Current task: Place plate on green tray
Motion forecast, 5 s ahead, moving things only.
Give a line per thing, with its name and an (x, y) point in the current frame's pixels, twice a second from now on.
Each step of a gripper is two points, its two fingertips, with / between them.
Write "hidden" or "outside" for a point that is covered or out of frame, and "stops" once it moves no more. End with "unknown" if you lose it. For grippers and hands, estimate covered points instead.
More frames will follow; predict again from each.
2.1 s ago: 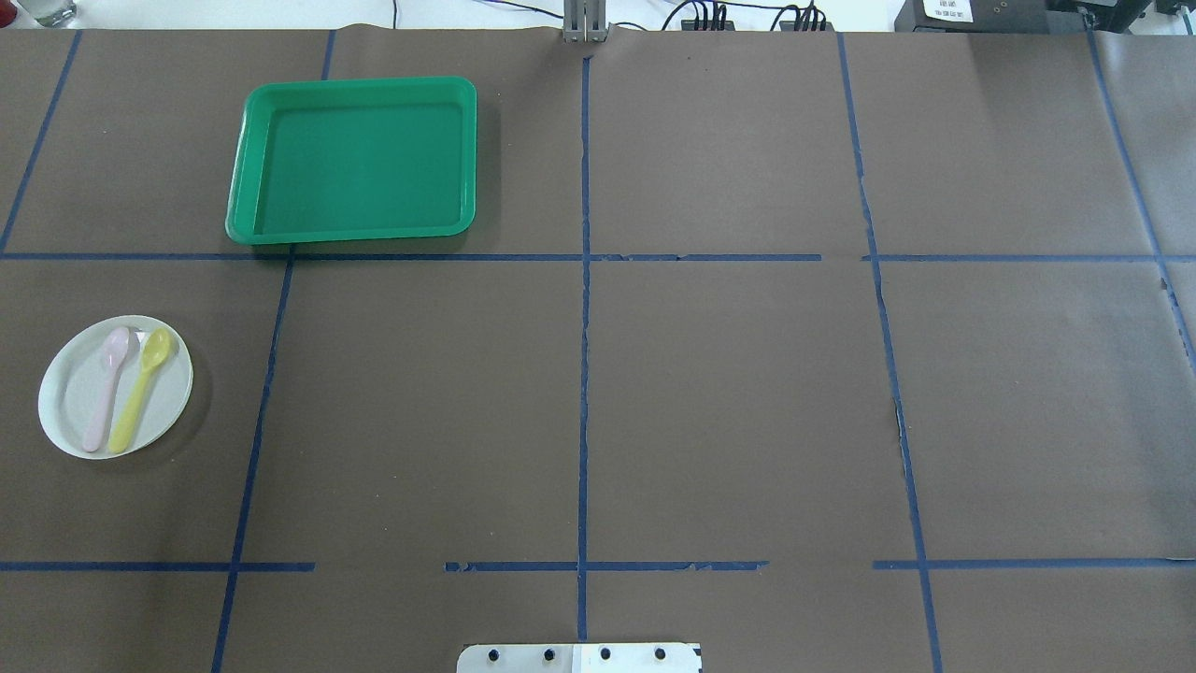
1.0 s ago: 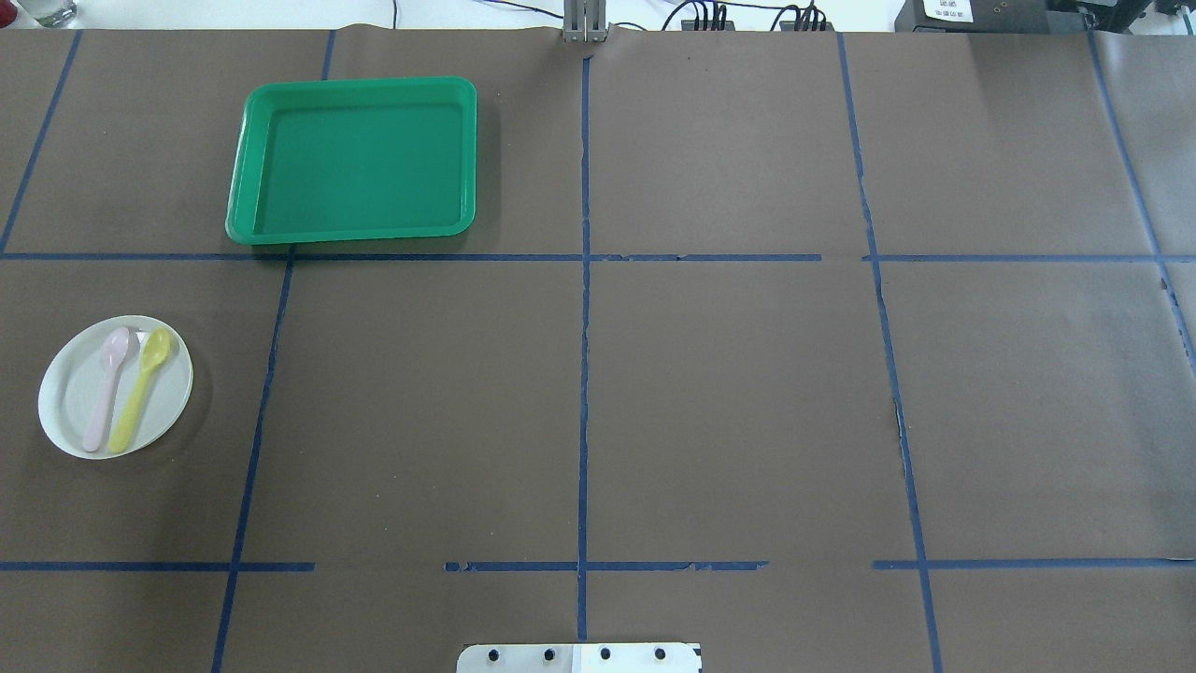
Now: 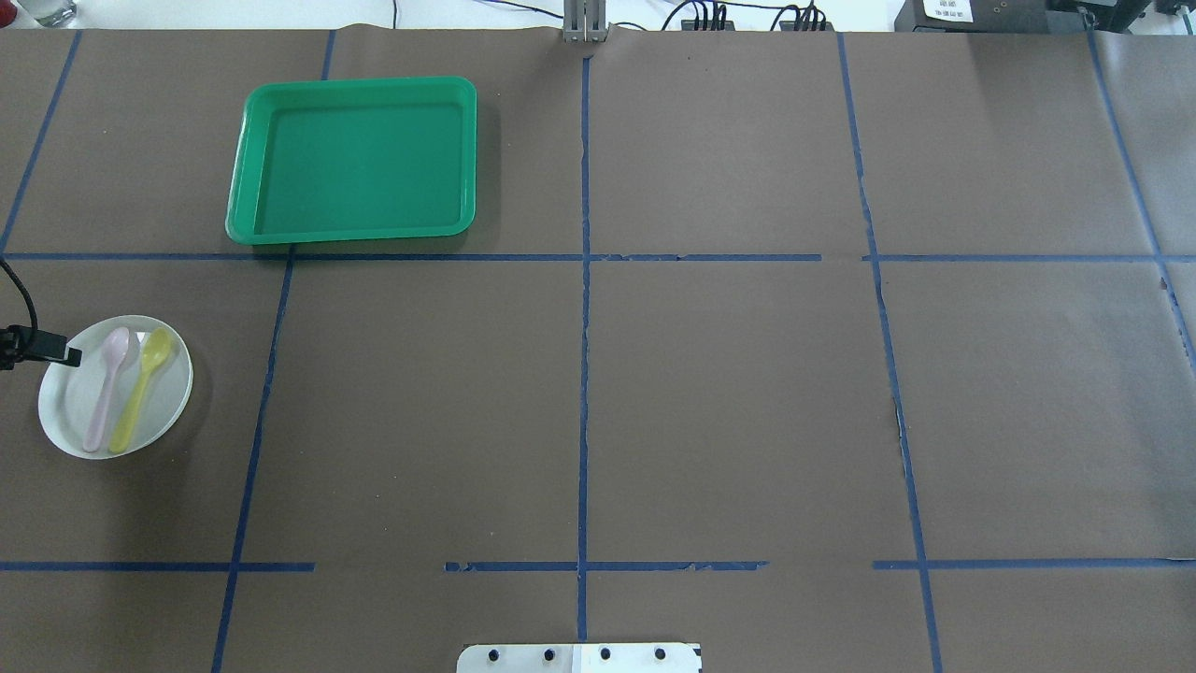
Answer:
white plate: (116, 387) (116, 387) (118, 388) (118, 393) (96, 399) (46, 400) (156, 269) (244, 191) (307, 147) (335, 139) (346, 146)
pink spoon: (107, 385) (107, 385) (109, 385) (112, 389) (93, 394) (44, 394) (147, 266) (235, 190) (299, 147) (324, 141) (335, 148)
yellow spoon: (142, 387) (142, 387) (145, 387) (146, 391) (123, 397) (73, 400) (186, 267) (272, 188) (334, 142) (355, 131) (364, 137)
robot's left gripper: (15, 359)/(75, 357) (33, 370)/(89, 369) (52, 373)/(81, 373) (58, 382)/(59, 382) (8, 397)/(9, 397) outside (80, 258)/(81, 257) (192, 190)/(193, 189) (248, 164)/(249, 163) (279, 166)/(280, 165) (299, 176)/(300, 175)

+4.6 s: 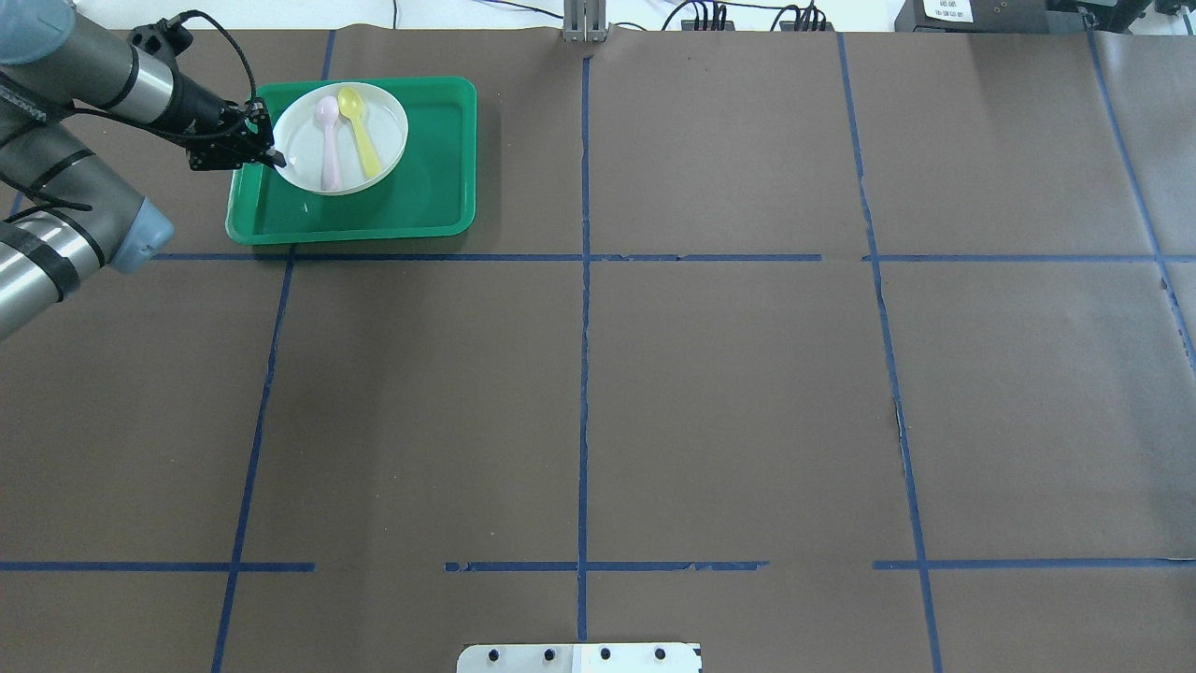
white plate: (340, 138) (348, 148) (355, 158) stops
pink spoon: (329, 140) (337, 150) (344, 159) stops
yellow spoon: (359, 129) (365, 140) (372, 150) (381, 161) stops
robot's left gripper: (287, 169)/(288, 168) (299, 178)/(300, 177) (292, 184)/(296, 181) (262, 193)/(298, 168) (225, 174)/(275, 151) (151, 121)/(211, 118) (53, 100)/(120, 130) outside/(13, 176) outside outside outside

